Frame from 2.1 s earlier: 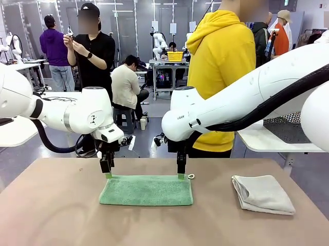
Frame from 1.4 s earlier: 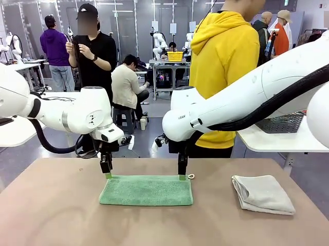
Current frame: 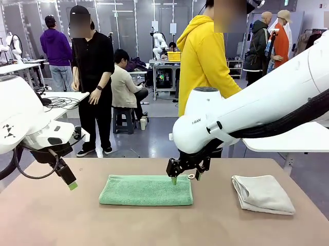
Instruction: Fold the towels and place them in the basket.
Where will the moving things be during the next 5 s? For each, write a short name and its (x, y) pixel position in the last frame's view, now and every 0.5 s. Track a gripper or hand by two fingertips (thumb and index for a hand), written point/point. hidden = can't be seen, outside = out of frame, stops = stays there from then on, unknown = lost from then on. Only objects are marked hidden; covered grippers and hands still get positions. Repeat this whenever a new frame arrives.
green towel: (147, 190) (147, 190) (147, 190) (147, 190) (147, 190) (148, 190) (152, 191) (171, 192) (190, 189) (183, 188) (177, 190)
hand on the left: outside outside outside outside outside outside outside outside (188, 130)/(186, 133) (177, 133)/(175, 136) (156, 137)/(154, 140)
robot's right gripper: (197, 180)/(174, 183) (200, 183)/(177, 185) (199, 190)/(177, 189) (196, 190)/(175, 189) (187, 193)/(183, 192) (185, 192)/(183, 192) (184, 191)/(183, 191) (207, 185)/(205, 185) (217, 165)/(216, 165) (196, 163)/(195, 163) (175, 172)/(174, 173)

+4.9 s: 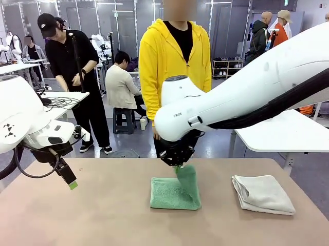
green towel: (177, 190) (174, 192) (173, 192) (172, 192) stops
hand on the left: (160, 137)/(158, 139) (140, 138)/(139, 141) outside outside outside outside outside outside (164, 135)/(162, 138) stops
hand on the right: outside outside (208, 136)/(207, 139) (210, 136)/(209, 140) stops
robot's right gripper: (179, 170)/(178, 171) (164, 181)/(163, 182) (166, 179)/(151, 183) (165, 178)/(149, 181) (170, 173)/(148, 175) (169, 174)/(147, 176) (169, 174)/(147, 176) (169, 174)/(147, 176) (178, 174)/(155, 174) (204, 190)/(184, 181) (204, 192)/(187, 180)

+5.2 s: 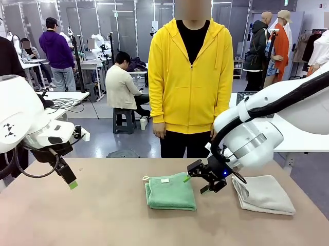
green towel: (171, 192) (171, 192) (170, 192) (167, 192) (165, 192) (163, 191) (163, 191) (194, 182) (224, 178) (243, 172) (254, 174)
robot's right gripper: (200, 193)/(184, 181) (195, 194)/(180, 181) (185, 191)/(180, 186) (180, 189)/(179, 188) (178, 189)/(177, 188) (178, 189)/(176, 188) (178, 188)/(177, 187) (204, 173)/(203, 172) (231, 165)/(230, 164) (245, 151)/(244, 150) (258, 159)/(257, 158)

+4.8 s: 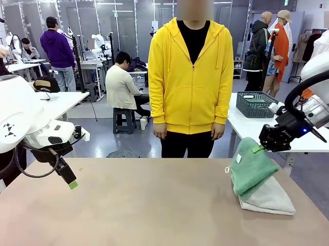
green towel: (252, 169) (255, 181) (261, 186) (263, 188) (263, 189) (263, 190) (263, 190) (263, 190) (263, 190) (259, 188) (258, 158)
light grey towel: (263, 195) (263, 195) (263, 195) (263, 195) (263, 195) (263, 195) (263, 195) (263, 195) (263, 195) (256, 194) (255, 164)
hand on the left: (166, 135)/(164, 139) (170, 134)/(168, 138) (175, 133)/(173, 137) (175, 141)/(173, 145) (173, 150)/(171, 155) (172, 159)/(169, 165) (190, 153)/(187, 158) (209, 148)/(205, 152) (233, 172)/(227, 193) (236, 174)/(229, 195) (244, 149)/(239, 165)
hand on the right: (212, 136)/(212, 140) (213, 137)/(213, 142) (214, 138)/(214, 143) (216, 141)/(216, 146) (217, 145)/(217, 149) (218, 148)/(219, 153) (221, 147)/(221, 152) (223, 146)/(223, 151) (217, 136)/(217, 141) (212, 130)/(213, 134) (220, 114)/(223, 118)
robot's left gripper: (74, 186)/(63, 172) (74, 186)/(63, 172) (74, 186)/(63, 172) (74, 186)/(63, 172) (74, 186)/(63, 172) (74, 186)/(63, 172) (74, 186)/(63, 172) (73, 182)/(62, 169) (42, 146)/(37, 141) outside outside
robot's right gripper: (256, 154)/(254, 152) (261, 170)/(260, 169) (277, 181)/(274, 180) (287, 190)/(274, 185) (295, 184)/(277, 179) (296, 182)/(275, 176) (297, 182)/(275, 177) (298, 178)/(277, 173) (316, 150)/(299, 143) outside outside

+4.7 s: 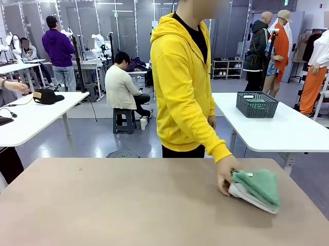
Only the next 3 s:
green towel: (258, 187) (258, 138) (258, 90) (259, 96) (259, 100) stops
light grey towel: (254, 194) (256, 144) (257, 95) (258, 101) (258, 105) stops
hand on the left: (238, 175)/(229, 195) (249, 132)/(246, 146) (260, 90)/(263, 96) (251, 100)/(249, 107) (221, 128)/(215, 134) (212, 144)/(206, 149) (221, 149)/(215, 155)
hand on the right: (210, 127)/(211, 131) (227, 105)/(232, 109) (245, 82)/(252, 87) (250, 93)/(257, 95) (254, 93)/(261, 90) outside outside

